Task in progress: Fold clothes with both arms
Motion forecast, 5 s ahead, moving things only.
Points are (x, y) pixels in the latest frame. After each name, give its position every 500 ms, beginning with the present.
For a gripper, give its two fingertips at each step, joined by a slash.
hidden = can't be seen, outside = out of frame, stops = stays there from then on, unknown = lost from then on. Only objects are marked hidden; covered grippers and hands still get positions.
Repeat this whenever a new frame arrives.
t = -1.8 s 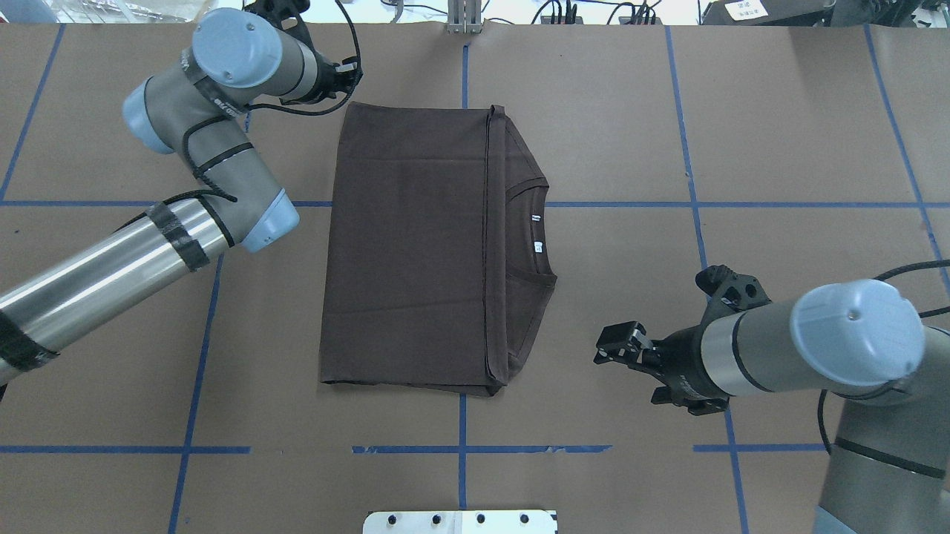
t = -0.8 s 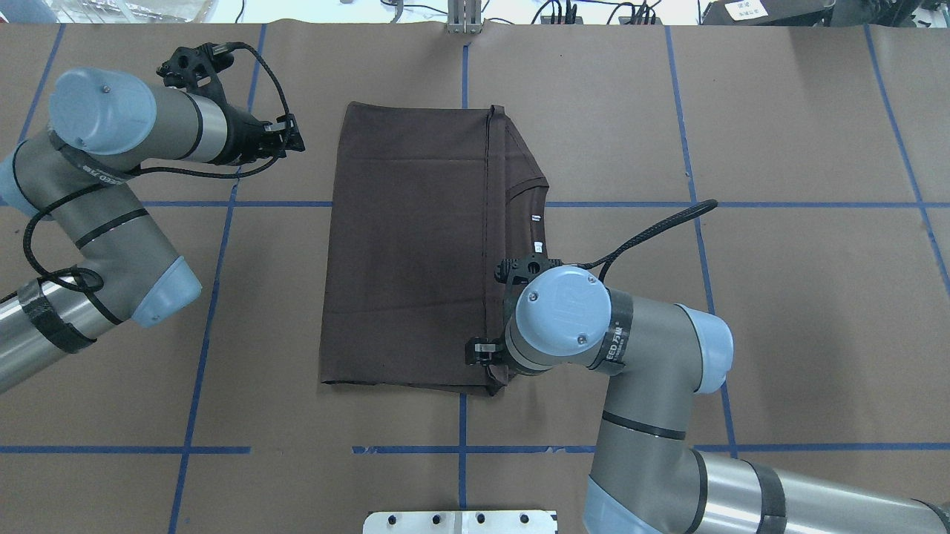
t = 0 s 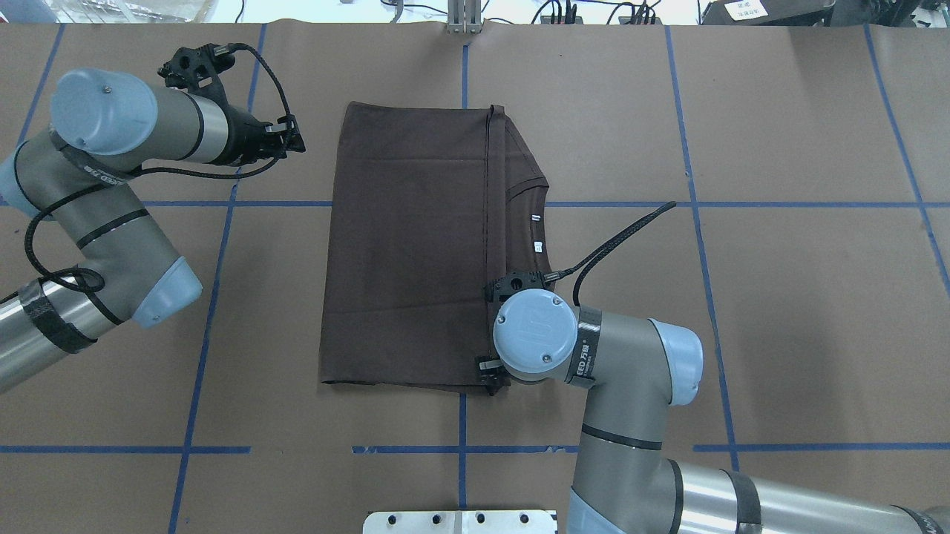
robot's right gripper: (502, 372)/(557, 361) (561, 370)/(615, 352) (517, 357)/(572, 338) (478, 352)/(532, 335) (486, 367)/(538, 349) (506, 358)/(558, 340) (572, 341)/(623, 319) (556, 332)/(612, 318) (506, 339)/(552, 357) (498, 347)/(524, 367) (497, 352)/(525, 373)

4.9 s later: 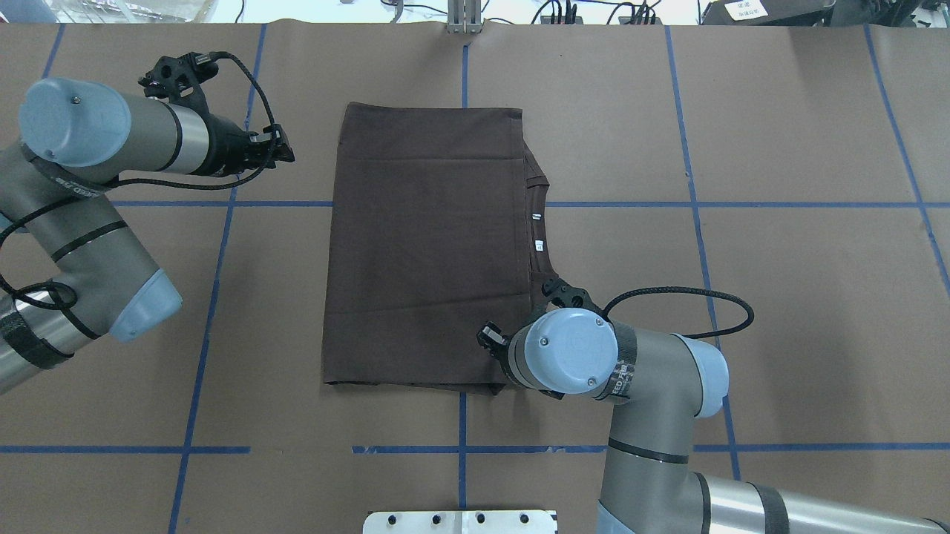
dark brown T-shirt: (435, 248) (435, 248) (436, 249) (443, 266) (450, 282) (455, 289) (459, 296) (462, 300) (473, 322) (479, 308) (481, 281)
robot's left gripper: (275, 162)/(292, 155) (275, 162)/(292, 156) (272, 163)/(290, 156) (275, 168)/(293, 161) (307, 267)/(327, 254) (341, 399)/(361, 385) (345, 439)/(365, 426) (356, 439)/(364, 433) (372, 435)/(373, 434) (382, 380)/(383, 379) (385, 314)/(386, 314)
robot's right gripper: (497, 352)/(525, 373) (498, 349)/(528, 371) (511, 359)/(515, 363) (512, 362)/(515, 364) (532, 398)/(534, 400) (539, 408)/(542, 410) (539, 409)/(541, 411) (539, 409)/(542, 411) (549, 427)/(552, 429) (571, 382)/(573, 384) (556, 287)/(559, 290)

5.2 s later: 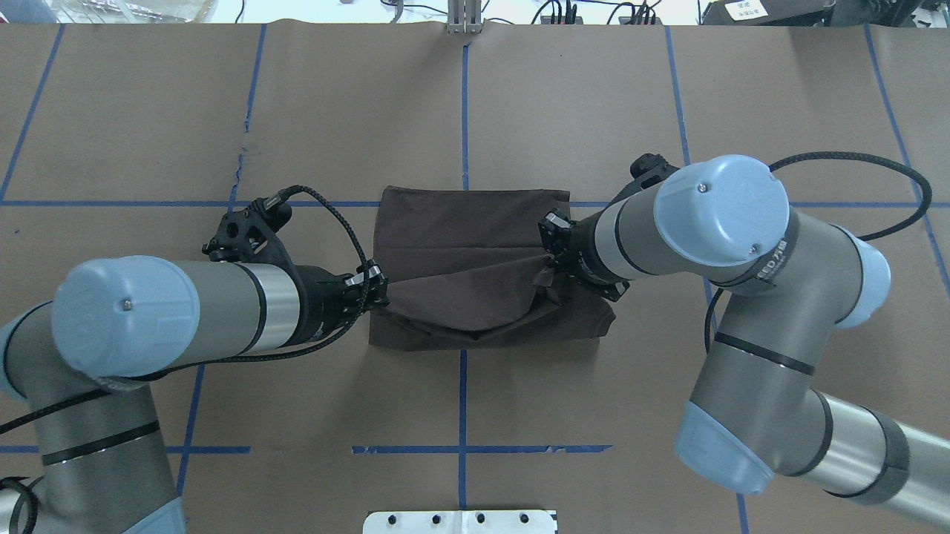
dark brown T-shirt: (482, 271) (484, 261) (483, 258) (482, 257) (482, 257) (482, 257) (482, 257) (481, 253) stops
robot's left gripper: (384, 299)/(385, 298) (383, 214)/(384, 214) (349, 152)/(365, 146) (337, 188)/(385, 165) (370, 262)/(390, 255) (385, 270)/(385, 270) (392, 264)/(392, 264) (402, 204)/(402, 204) (373, 100)/(373, 100) (352, 109)/(352, 109) (316, 143)/(317, 143)
robot's right gripper: (554, 265)/(556, 268) (549, 208)/(552, 211) (534, 123)/(563, 150) (548, 113)/(589, 150) (550, 113)/(592, 150) (553, 114)/(594, 152) (552, 113)/(594, 151) (557, 115)/(598, 153) (564, 119)/(606, 158) (548, 134)/(591, 172) (485, 215)/(518, 238)

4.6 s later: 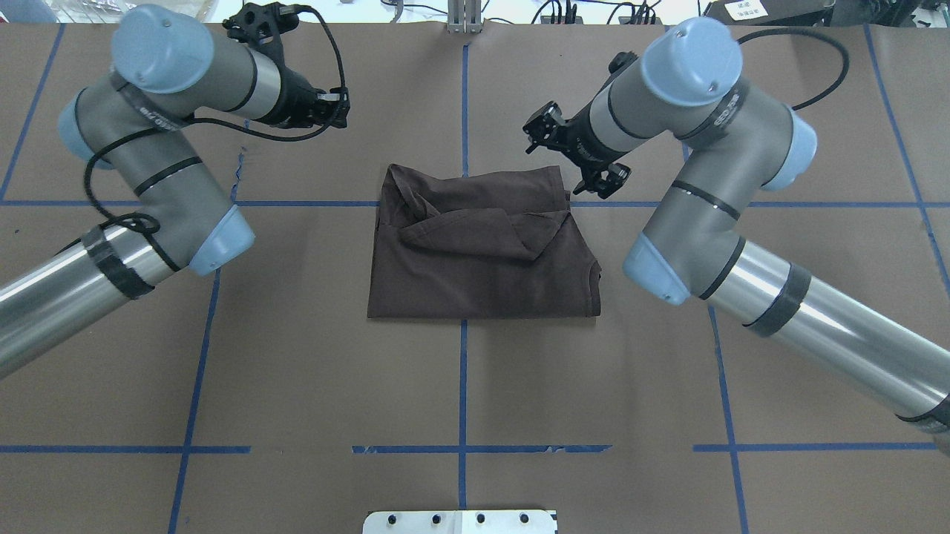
robot's left gripper: (341, 124)/(341, 124) (314, 145)/(314, 145) (311, 146)/(313, 146) (309, 146)/(313, 146) (308, 147)/(312, 146) stops
robot's right gripper: (528, 156)/(572, 192) (479, 238)/(501, 252) (479, 274)/(479, 274) (481, 271)/(481, 271) (486, 252)/(486, 252) (501, 206)/(501, 206) (518, 150)/(518, 150) (509, 196)/(520, 205) (500, 216)/(524, 244) (503, 222)/(528, 252) (507, 237)/(530, 264)

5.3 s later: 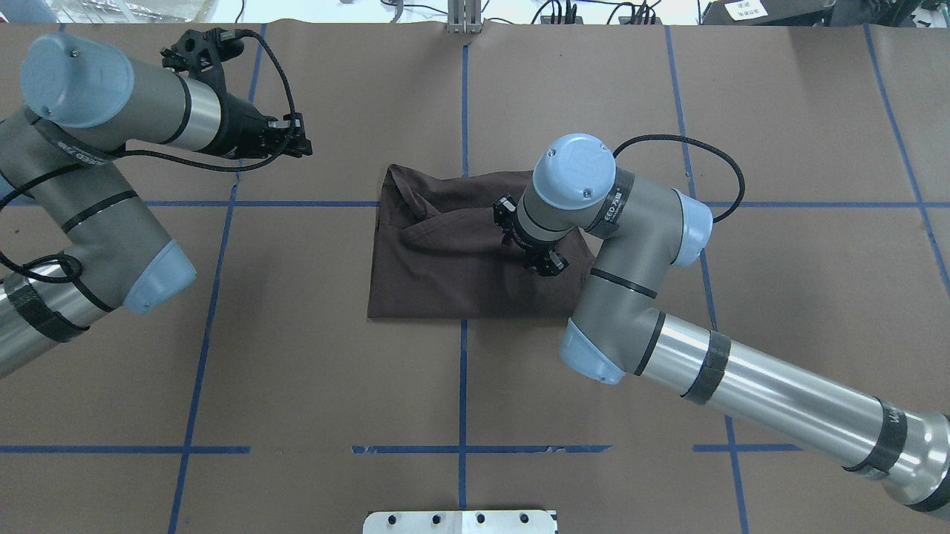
robot's right gripper: (508, 240)/(530, 265) (519, 251)/(519, 252) (521, 244)/(521, 244) (524, 237)/(524, 238) (510, 227)/(531, 257) (512, 232)/(532, 263) (517, 240)/(530, 260) (525, 238)/(525, 238) (532, 190)/(533, 190) (536, 149)/(537, 150) (538, 125)/(554, 146)

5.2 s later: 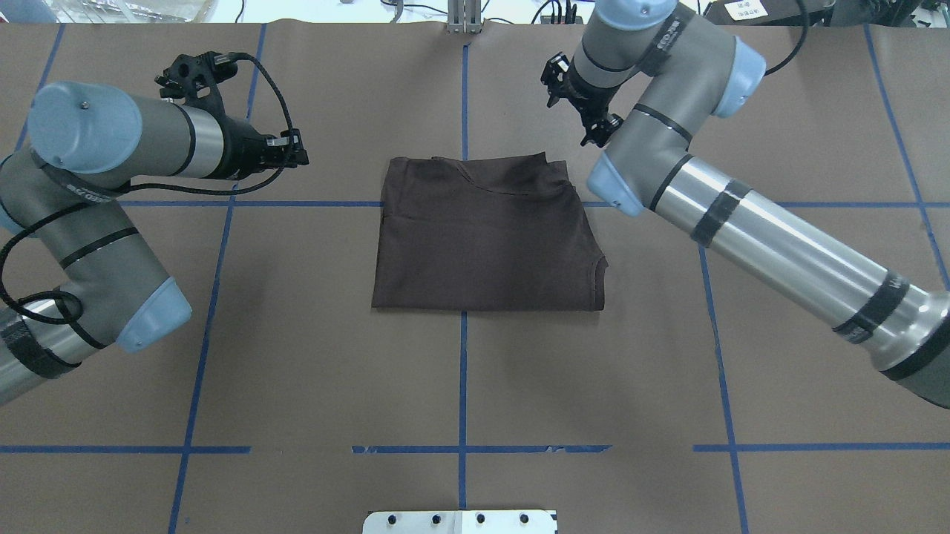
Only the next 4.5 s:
robot's left gripper: (296, 161)/(306, 158) (190, 166)/(202, 167) (8, 139)/(31, 146) outside outside outside outside outside outside outside
robot's right gripper: (556, 109)/(585, 142) (699, 102)/(746, 131) (902, 125)/outside outside outside stops

